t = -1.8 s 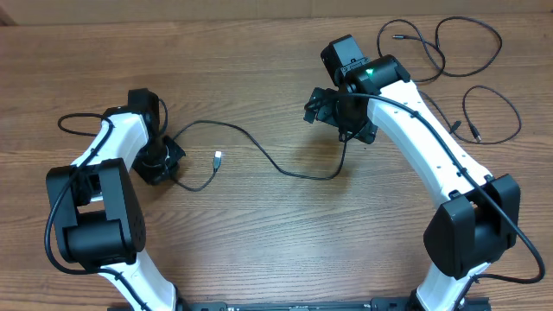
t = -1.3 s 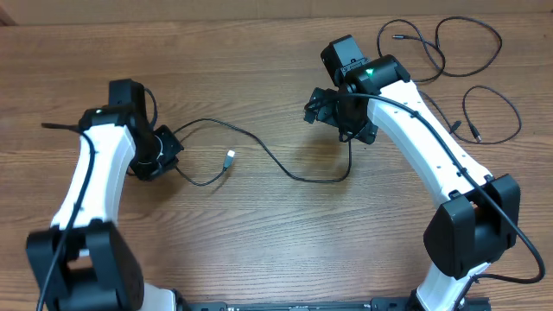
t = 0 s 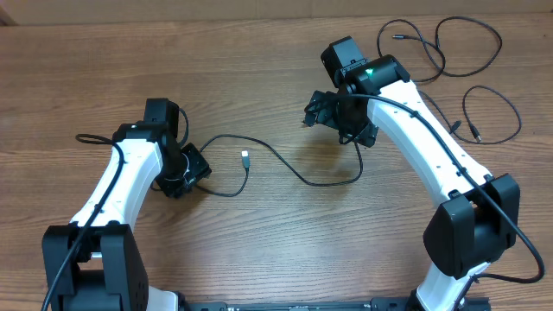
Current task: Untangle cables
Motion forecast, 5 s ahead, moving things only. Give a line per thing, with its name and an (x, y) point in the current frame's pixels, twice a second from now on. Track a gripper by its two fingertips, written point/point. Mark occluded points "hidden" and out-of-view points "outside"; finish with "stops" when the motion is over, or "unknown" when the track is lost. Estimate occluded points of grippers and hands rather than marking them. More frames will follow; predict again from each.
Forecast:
black USB cable: (275, 162) (275, 162) (275, 162) (275, 162) (275, 162) (275, 162) (275, 163) (273, 165) (259, 169) (246, 172) (238, 175)
robot's left gripper: (190, 189)/(205, 176) (180, 190)/(210, 171) (159, 156)/(197, 132) (159, 161)/(197, 137) (159, 163)/(198, 139) (158, 163)/(197, 139) (158, 163)/(197, 138) (158, 162)/(197, 138) (158, 160)/(197, 136) (153, 161)/(192, 136) (146, 168)/(186, 143)
robot's right gripper: (314, 124)/(354, 138) (312, 119)/(352, 133) (318, 116)/(359, 126) (317, 91)/(353, 109) (318, 99)/(344, 128) (317, 112)/(337, 135) (313, 121)/(326, 135) (318, 132)/(318, 132) (312, 125)/(312, 125) (267, 146)/(267, 146) (273, 154)/(273, 154)

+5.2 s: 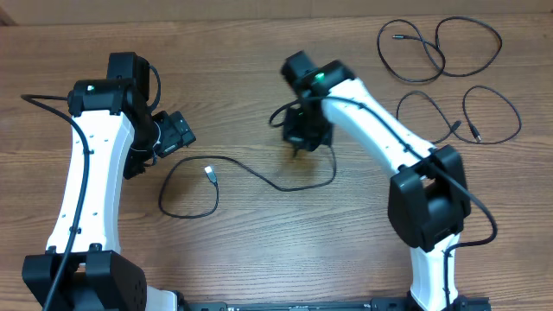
black USB cable: (244, 175) (308, 163) (328, 161) (307, 166) (299, 167) (298, 165) stops
robot's right gripper: (300, 146)/(300, 146) (378, 118)/(378, 118) (379, 121)/(379, 121) (335, 139)/(337, 140) (315, 155)/(317, 156) (292, 169)/(296, 170) (286, 179)/(302, 183) (309, 154)/(347, 169) (325, 161)/(358, 182) (332, 156)/(363, 181) (339, 162)/(370, 187)

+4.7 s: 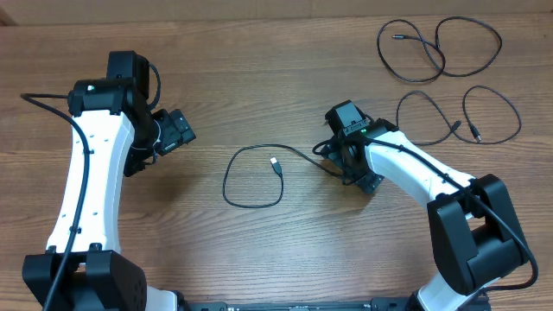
black USB cable: (300, 162) (300, 162) (300, 162) (299, 163) (301, 167) (308, 172) (313, 175) (313, 175) (313, 175) (313, 175) (303, 180)
robot's right gripper: (335, 157)/(366, 182) (339, 161)/(370, 186) (341, 167)/(370, 190) (350, 177)/(361, 186) (363, 190)/(363, 190) (386, 166)/(386, 166) (405, 154)/(427, 177) (358, 172)/(381, 194) (352, 185)/(369, 203) (353, 187)/(365, 200) (360, 194)/(360, 194)

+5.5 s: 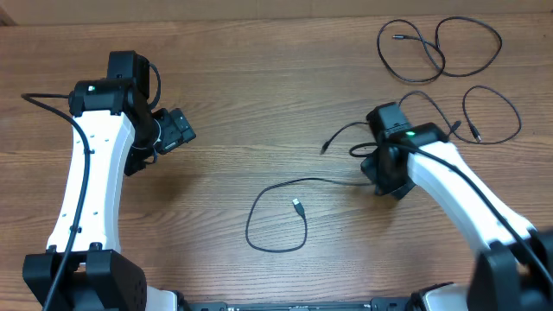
black USB cable: (316, 190) (357, 187) (424, 184) (459, 180) (473, 188) (483, 199) stops
robot's right gripper: (381, 181)/(381, 181) (421, 166)/(421, 166) (500, 165)/(500, 165) (547, 160)/(547, 160) (551, 190)/(551, 190) outside (545, 190)/(547, 223) (448, 170)/(465, 198) (400, 178)/(422, 201) (405, 185)/(422, 202) (407, 188)/(410, 190)

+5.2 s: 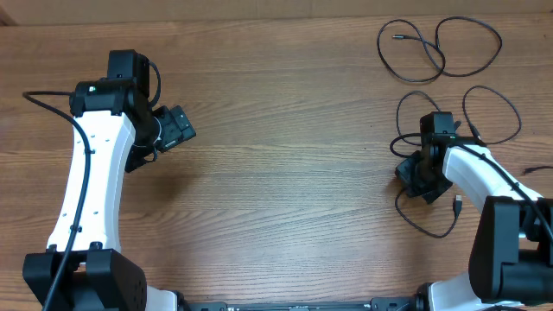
black USB cable: (484, 203) (489, 197) stops
robot's right gripper: (409, 187)/(409, 187) (419, 165)/(419, 165) (424, 171)/(424, 171) (416, 167)/(432, 176) (421, 146)/(458, 172) (515, 131)/(538, 171) (533, 142)/(549, 178) (524, 152)/(543, 185) (523, 155)/(545, 186) (533, 167)/(541, 180) (531, 174)/(531, 175)

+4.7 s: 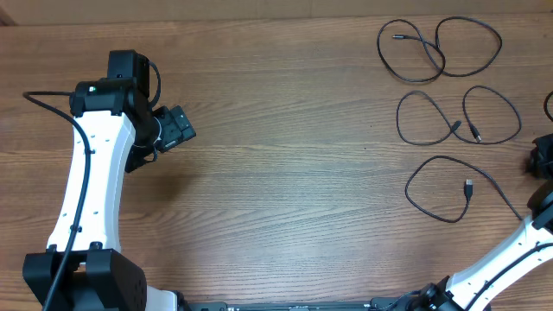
black USB cable: (488, 192) (487, 194) (488, 194) (471, 193) (470, 193) (470, 193) (470, 193) (470, 193) (470, 193) (471, 192) (477, 192)
robot's right gripper: (534, 169)/(539, 177) (525, 175)/(525, 175) (529, 162)/(529, 162) (494, 166)/(494, 166) (486, 171)/(495, 182) (477, 153)/(501, 184) (406, 140)/(439, 159) (377, 179)/(403, 189) (379, 177)/(401, 186) (385, 180)/(396, 185) (411, 184)/(411, 185)

